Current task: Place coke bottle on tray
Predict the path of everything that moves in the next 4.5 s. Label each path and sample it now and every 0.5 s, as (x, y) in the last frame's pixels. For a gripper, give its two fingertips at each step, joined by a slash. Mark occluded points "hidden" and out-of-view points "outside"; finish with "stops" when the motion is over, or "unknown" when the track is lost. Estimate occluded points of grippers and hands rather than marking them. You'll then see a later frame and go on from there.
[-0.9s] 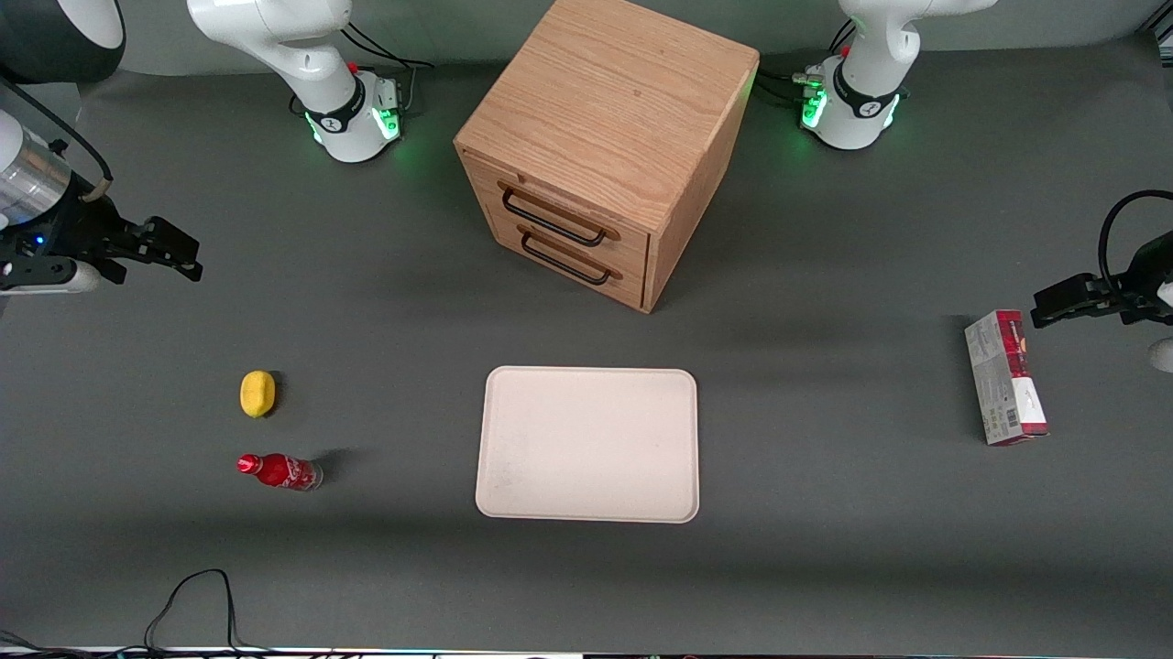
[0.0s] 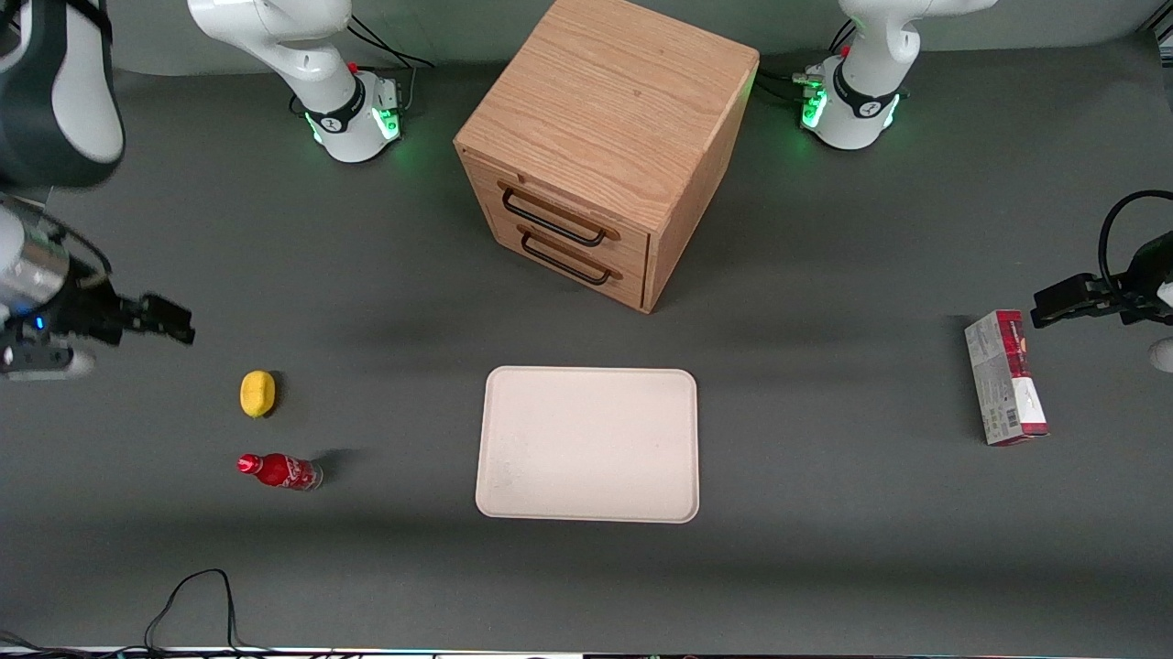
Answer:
red coke bottle: (282, 470) (282, 470) (282, 470) (281, 470) (263, 455) (339, 440) (443, 424) (486, 463) (496, 469) (497, 469)
left gripper: (192, 339)/(191, 315) (219, 382)/(218, 360) (246, 425)/(246, 405) (270, 466)/(272, 448) (244, 453)/(244, 433) (326, 434)/(331, 412) (439, 413)/(451, 389) (486, 463)/(497, 439) (504, 467)/(509, 443) (433, 426)/(439, 401)

